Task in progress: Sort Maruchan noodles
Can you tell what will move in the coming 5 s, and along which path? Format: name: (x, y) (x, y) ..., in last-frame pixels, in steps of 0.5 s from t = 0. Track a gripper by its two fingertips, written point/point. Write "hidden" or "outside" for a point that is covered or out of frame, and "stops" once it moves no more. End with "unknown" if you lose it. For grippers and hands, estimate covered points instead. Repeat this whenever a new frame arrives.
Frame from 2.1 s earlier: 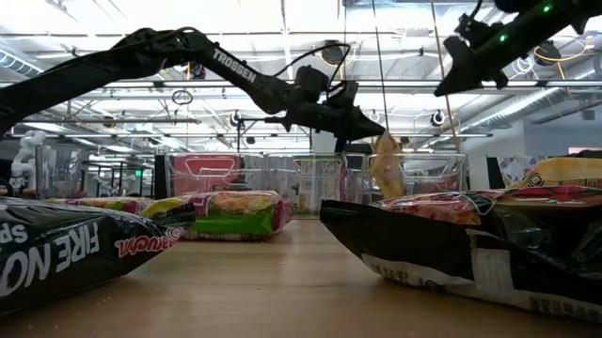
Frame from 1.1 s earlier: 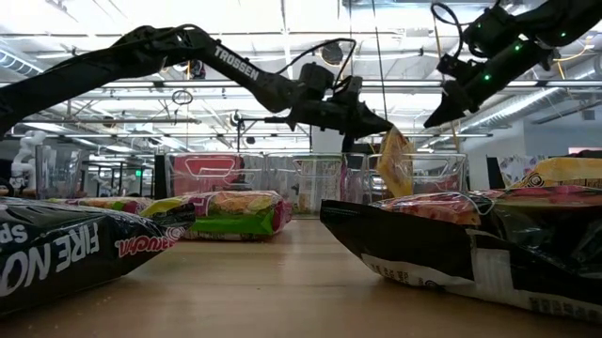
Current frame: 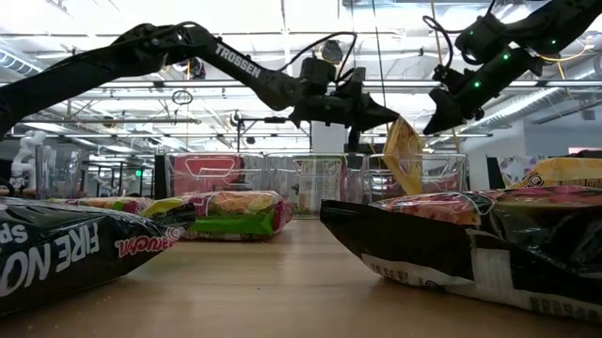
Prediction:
yellow noodle packet: (404, 157) (405, 156) (407, 156) (407, 156) (403, 159) (399, 163) (400, 160) (402, 155) (402, 151) (401, 148) (399, 146)
robot's left gripper: (400, 114)/(400, 114) (404, 113)/(404, 113) (408, 111)/(408, 111) (408, 111)/(408, 111) (402, 118)/(402, 117) (391, 125)/(391, 125) (396, 116)/(396, 116) (397, 111)/(397, 110) (398, 103)/(398, 103) (395, 98)/(395, 97) (395, 97)/(395, 97)
robot's right gripper: (424, 134)/(426, 134) (427, 140)/(429, 138) (427, 149)/(427, 147) (427, 151)/(427, 151) (424, 145)/(424, 145) (419, 137)/(419, 137) (419, 137)/(419, 137) (414, 139)/(415, 138) stops

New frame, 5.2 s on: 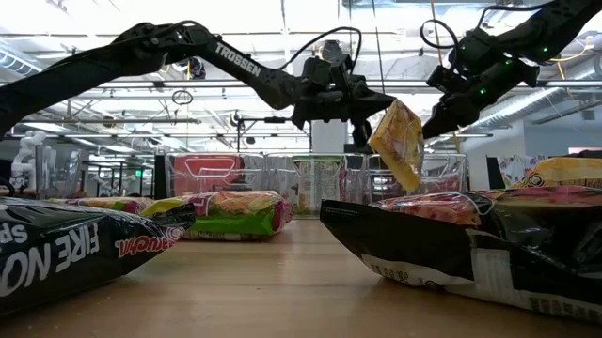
yellow noodle packet: (398, 145) (400, 153) (404, 163) (400, 167) (397, 171) (395, 174) (393, 178) (392, 181) stops
green noodle packet: (317, 186) (317, 186) (317, 186) (316, 187) (316, 193) (315, 202) stops
robot's left gripper: (395, 97)/(395, 97) (390, 109)/(390, 109) (388, 131)/(388, 131) (385, 135)/(385, 134) (382, 138)/(382, 138) (377, 142)/(377, 142) (373, 149)/(373, 149) (372, 151)/(372, 151) (371, 151)/(374, 148) (368, 152)/(371, 148) (379, 104)/(380, 99)
robot's right gripper: (413, 140)/(413, 140) (416, 134)/(416, 134) (418, 132)/(418, 132) (412, 136)/(412, 136) (408, 145)/(408, 145) (415, 142)/(415, 142) (413, 152)/(413, 152) (411, 154)/(411, 154) (411, 154)/(411, 153) (408, 141)/(411, 140) (416, 93)/(420, 92)

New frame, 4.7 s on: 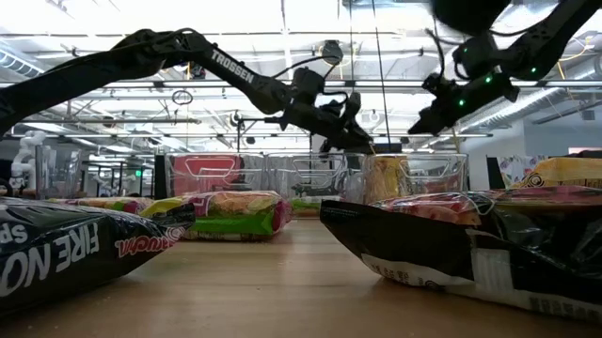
robot's left gripper: (372, 140)/(375, 136) (377, 83)/(377, 77) (334, 92)/(335, 87) (319, 116)/(319, 114) (306, 163)/(305, 162) (294, 186)/(293, 187) (295, 189)/(295, 190) (295, 175)/(295, 175) (287, 173)/(287, 173) (300, 161)/(300, 161) (321, 151)/(321, 151)
robot's right gripper: (409, 131)/(412, 130) (420, 78)/(423, 78) (421, 72)/(423, 73) stops

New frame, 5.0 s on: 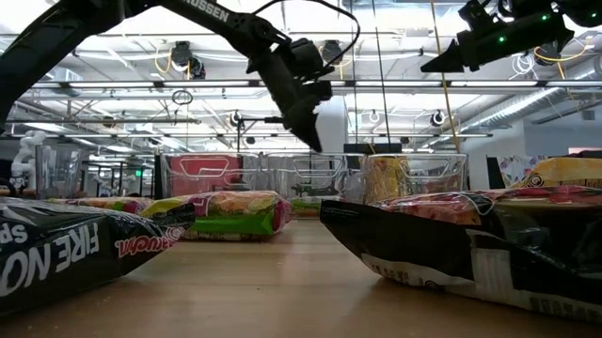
robot's left gripper: (321, 151)/(321, 151) (323, 149)/(324, 149) (329, 144)/(329, 143) (324, 147)/(325, 147) (324, 156)/(324, 155) (326, 155)/(327, 154) (325, 171)/(326, 171) (311, 196)/(312, 195) (294, 197)/(295, 198) (291, 198)/(291, 198) (289, 204)/(289, 204)

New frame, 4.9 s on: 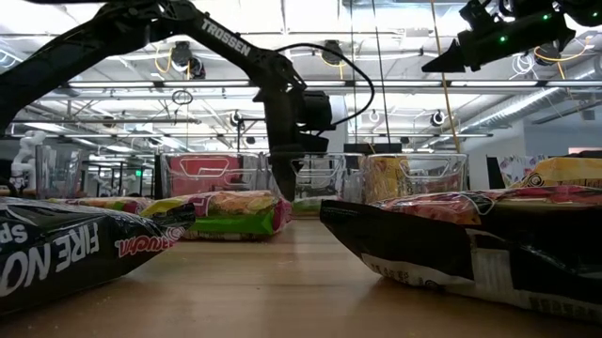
robot's left gripper: (289, 204)/(289, 204) (289, 204)/(288, 204) (288, 204)/(288, 204) (287, 204)/(287, 204) (288, 204)/(288, 204) (308, 199)/(308, 199) (300, 198)/(300, 198) stops

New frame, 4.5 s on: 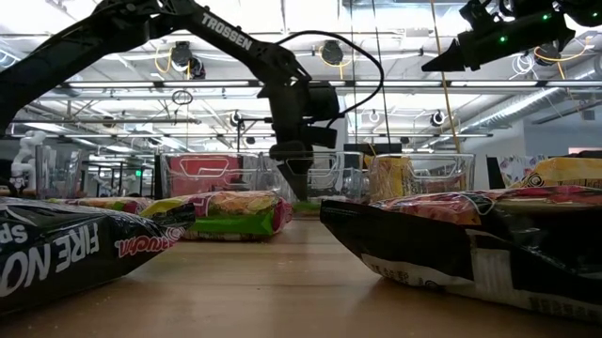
robot's left gripper: (302, 199)/(301, 199) (300, 199)/(299, 199) (296, 199)/(296, 199) (288, 206)/(287, 206) stops

